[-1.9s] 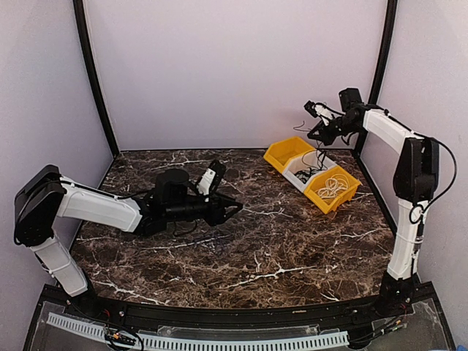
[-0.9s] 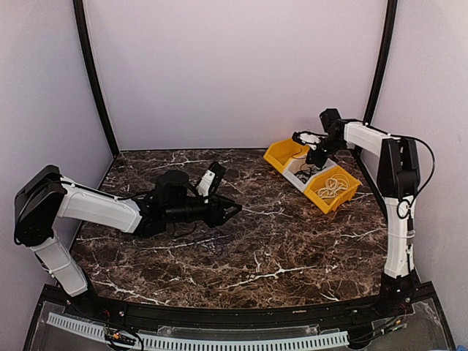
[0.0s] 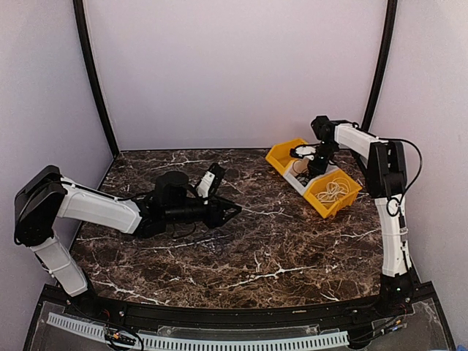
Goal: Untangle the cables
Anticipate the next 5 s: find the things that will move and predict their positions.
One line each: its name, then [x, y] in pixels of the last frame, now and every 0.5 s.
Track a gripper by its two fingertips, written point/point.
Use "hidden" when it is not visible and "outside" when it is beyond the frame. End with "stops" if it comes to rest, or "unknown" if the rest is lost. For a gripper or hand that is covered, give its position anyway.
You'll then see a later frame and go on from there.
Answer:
robot's left gripper: [234, 205]/[241, 210] [235, 204]/[241, 209] [232, 210]/[239, 215] [232, 209]/[239, 213] [234, 210]/[240, 214] [234, 210]/[240, 214] [233, 213]/[239, 217] [231, 217]/[237, 221] [232, 216]/[238, 220] [232, 217]/[238, 221] [214, 204]/[224, 208]
robot's right gripper: [312, 176]/[313, 172] [317, 162]/[320, 153] [325, 161]/[331, 153] [320, 164]/[324, 160] [317, 164]/[317, 164] [318, 168]/[322, 162] [305, 167]/[310, 158] [297, 179]/[302, 171] [302, 177]/[304, 173] [309, 178]/[312, 174] [301, 156]/[308, 148]

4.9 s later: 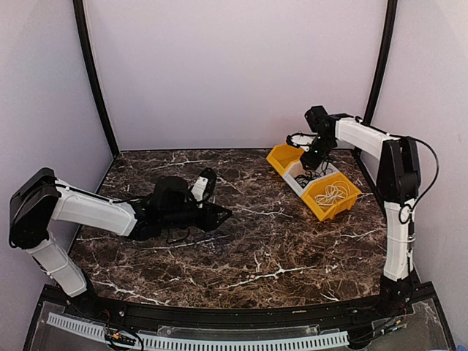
thin dark blue cable: [212, 243] [212, 243] [212, 243] [213, 243] [216, 234] [221, 218] [223, 207] [231, 176] [240, 208] [222, 203] [220, 192]
robot's left gripper: [221, 209]/[230, 212] [193, 203]/[206, 206] [183, 208]/[198, 210] [187, 212]/[202, 213] [199, 211]/[212, 216] [210, 202]/[223, 214] [222, 199]/[228, 204] [216, 209]/[217, 210] [189, 206]/[195, 209] [200, 196]/[214, 207] [217, 192]/[224, 196]
robot's right gripper: [305, 169]/[311, 161] [293, 144]/[304, 132] [248, 209]/[251, 201] [232, 226]/[235, 220] [231, 226]/[231, 226] [220, 179]/[220, 179] [222, 175]/[222, 174] [253, 105]/[252, 105] [236, 128]/[236, 128] [219, 145]/[219, 145] [215, 141]/[215, 141]

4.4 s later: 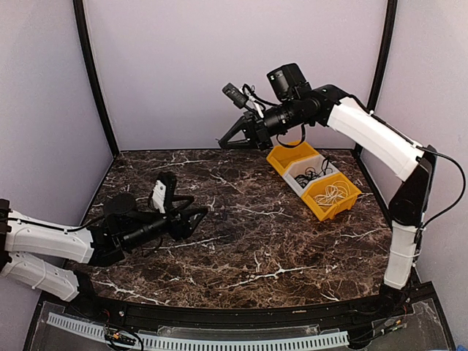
thin dark blue cable: [223, 205] [220, 194] [221, 176] [212, 201] [205, 217] [205, 217] [206, 217] [213, 197] [223, 171] [232, 174] [235, 202]
robot's left gripper: [194, 199]/[207, 210] [214, 190]/[224, 195] [213, 201]/[213, 202] [201, 199]/[201, 199] [205, 203]/[206, 203] [207, 206]/[208, 206] [206, 203]/[210, 206] [213, 210]/[215, 212] [200, 222]/[202, 224] [190, 232]/[195, 236] [185, 239]/[185, 239]
robot's right gripper: [221, 145]/[221, 145] [216, 145]/[216, 145] [239, 117]/[239, 117] [266, 187]/[267, 176] [230, 203]/[229, 188] [216, 209]/[214, 198] [207, 202]/[207, 202] [215, 171]/[215, 171] [242, 121]/[241, 121] [274, 82]/[274, 81] [270, 122]/[270, 122]

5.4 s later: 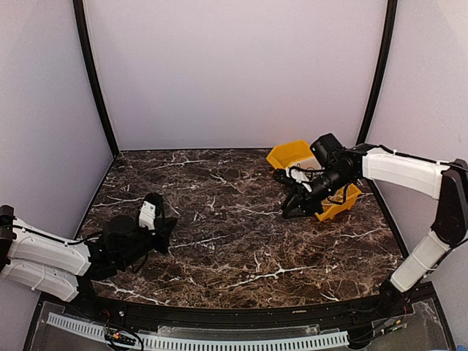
thin dark blue cable: [238, 227] [233, 236] [231, 237] [247, 197] [266, 155] [295, 132] [280, 137] [265, 141] [254, 150] [244, 161] [237, 169]
robot's left gripper: [175, 220]/[176, 220] [178, 234]/[178, 234] [179, 233]/[180, 233] [179, 233]/[180, 233] [165, 239]/[165, 239] [157, 244]/[160, 244] [153, 233]/[168, 232] [152, 212]/[169, 213] [187, 187]/[202, 198] [218, 196]/[228, 209] [238, 197]/[243, 205]
robot's right gripper: [284, 216]/[283, 209] [252, 229]/[251, 216] [239, 231]/[240, 221] [243, 229]/[243, 229] [281, 119]/[281, 119] [292, 88]/[292, 88] [287, 93]/[288, 93] [273, 103]/[273, 103] [245, 131]/[245, 131] [239, 138]/[239, 137] [239, 136]/[239, 135]

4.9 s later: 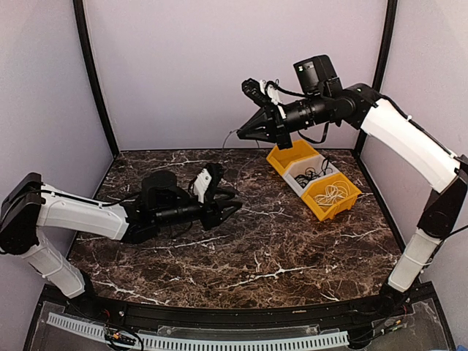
thin dark blue cable: [237, 169] [237, 169] [237, 169] [247, 156] [256, 142] [249, 159] [236, 197] [231, 220] [233, 234] [235, 236] [235, 232]
robot's left gripper: [235, 195]/[241, 205] [241, 201]/[245, 209] [245, 212]/[249, 219] [239, 218]/[239, 219] [229, 225]/[230, 225] [233, 189]/[233, 190] [232, 189]/[233, 190] [229, 214]/[230, 214] [221, 216]/[231, 220] [196, 201]/[207, 205] [186, 202]/[198, 205]
robot's right gripper: [239, 136]/[239, 135] [239, 134]/[239, 134] [239, 131]/[239, 131] [246, 110]/[246, 110] [266, 93]/[266, 93] [262, 118]/[262, 118] [260, 169]/[263, 159] [252, 215]/[252, 203] [255, 223]/[255, 207] [245, 227]/[249, 212] [239, 222]/[240, 217]

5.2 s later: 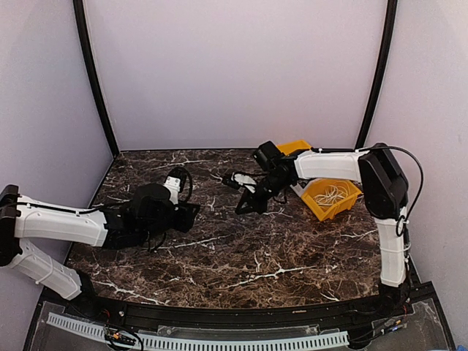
thin dark blue cable: [233, 227] [254, 138] [280, 133] [294, 141] [292, 152] [292, 156] [292, 156] hidden hidden hidden [292, 156]
robot's left gripper: [187, 204]/[199, 207] [189, 207]/[201, 211] [191, 210]/[203, 213] [191, 210]/[203, 213] [193, 211]/[205, 214] [192, 211]/[204, 213] [169, 210]/[187, 211] [147, 219]/[164, 215] [161, 233]/[170, 232] [190, 228]/[191, 228] [196, 221]/[206, 223]
robot's right gripper: [238, 211]/[238, 211] [264, 130]/[264, 130] [294, 108]/[294, 108] [304, 127]/[304, 127] [302, 144]/[302, 144] [299, 151]/[306, 148] [301, 130]/[310, 126] [251, 182]/[255, 174] [237, 211]/[239, 201] [239, 217]/[240, 207] [242, 222]/[243, 213]

